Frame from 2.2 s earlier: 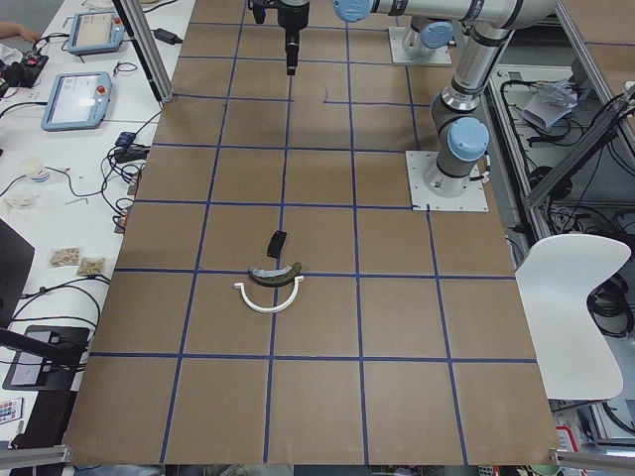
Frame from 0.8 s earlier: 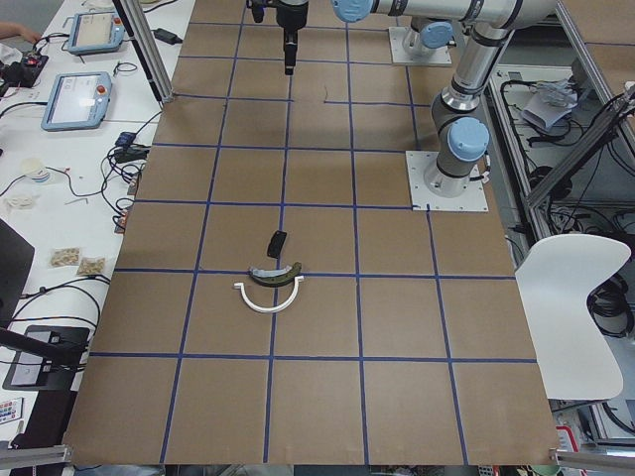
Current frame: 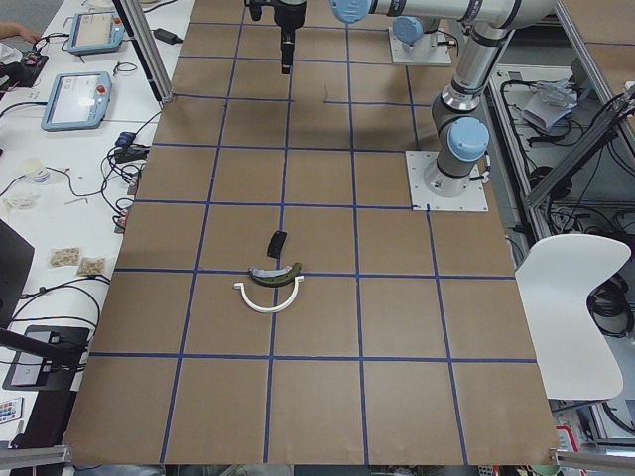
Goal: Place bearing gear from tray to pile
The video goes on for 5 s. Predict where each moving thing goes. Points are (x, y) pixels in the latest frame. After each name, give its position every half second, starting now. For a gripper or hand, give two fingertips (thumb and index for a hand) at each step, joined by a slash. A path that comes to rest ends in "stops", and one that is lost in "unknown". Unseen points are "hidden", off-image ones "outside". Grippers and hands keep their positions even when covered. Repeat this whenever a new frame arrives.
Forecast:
robot's right gripper: outside outside outside outside outside outside outside outside outside (295, 31)/(295, 27) (303, 85)/(302, 81)

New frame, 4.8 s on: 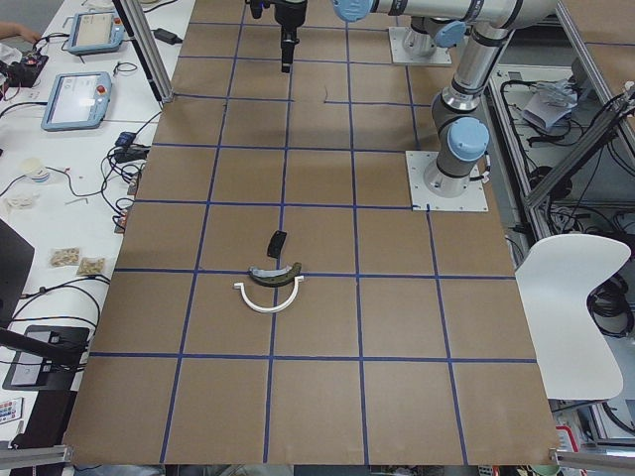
small black bearing gear: hidden hidden hidden (307, 102) (307, 102) (307, 102) (307, 103) (307, 104) (307, 106) (306, 106) (302, 125)
robot's left gripper: (286, 73)/(286, 52) (287, 73)/(287, 52) (287, 73)/(287, 53) (291, 79)/(291, 58) (290, 80)/(291, 60) (299, 98)/(301, 82) (305, 104)/(307, 90) (306, 107)/(307, 93) (308, 110)/(308, 98) (306, 110)/(307, 104) (303, 110)/(303, 107)
robot's right gripper: (297, 67)/(297, 63) (306, 99)/(305, 95) (303, 95)/(300, 85) (292, 36)/(289, 23) outside outside outside outside outside outside outside

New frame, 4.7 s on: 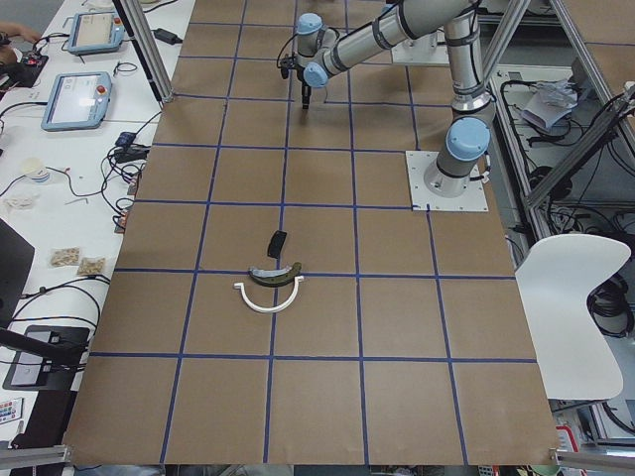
small black bearing gear: (306, 106) (301, 133) (296, 161) (298, 198) (306, 236) stops
robot's left gripper: (304, 109)/(304, 105) (303, 112)/(303, 108) (293, 141)/(294, 137) (302, 213)/(303, 208) (307, 238)/(308, 231) (301, 240)/(302, 227) (289, 211)/(290, 197) (284, 177)/(283, 162) (287, 151)/(283, 130) (294, 144)/(290, 124) (296, 135)/(289, 115)
robot's right gripper: outside outside outside outside outside outside outside (298, 19)/(294, 17) (297, 60)/(294, 57) (294, 92)/(291, 88) (293, 99)/(289, 94)

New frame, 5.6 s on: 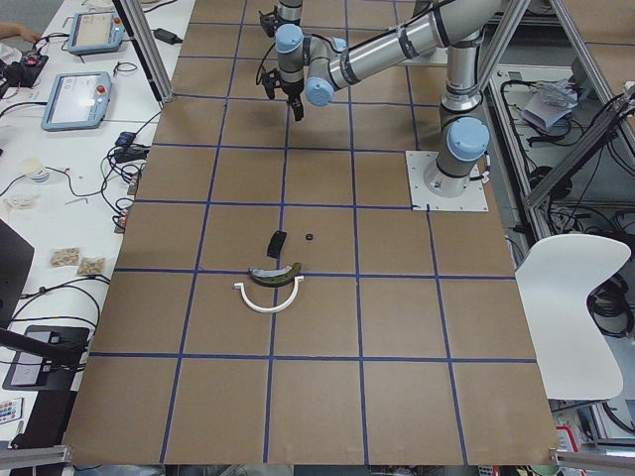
small black bearing gear: hidden hidden (292, 107) (292, 105) (292, 102) (288, 130) (287, 162) (294, 201) (301, 227) (304, 228) (307, 229)
human hand: (38, 39)/(42, 44) (30, 37)/(35, 42) (22, 35)/(28, 40) outside outside outside outside outside outside outside outside
robot's left gripper: (298, 121)/(292, 103) (295, 110)/(290, 94) (292, 108)/(288, 93) (293, 109)/(290, 100) (291, 106)/(290, 101) (285, 123)/(284, 118) (291, 182)/(291, 175) (300, 218)/(301, 210) (305, 224)/(305, 217) (309, 231)/(309, 223) (306, 233)/(307, 214)
robot's right gripper: (291, 73)/(282, 59) (298, 15)/(293, 1) outside stops

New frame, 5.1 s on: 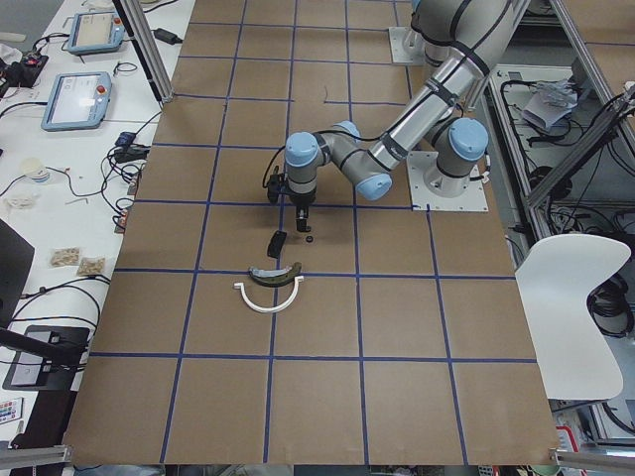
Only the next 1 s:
robot's left gripper: (304, 231)/(305, 210) (289, 174)/(289, 152) (294, 82)/(293, 63)

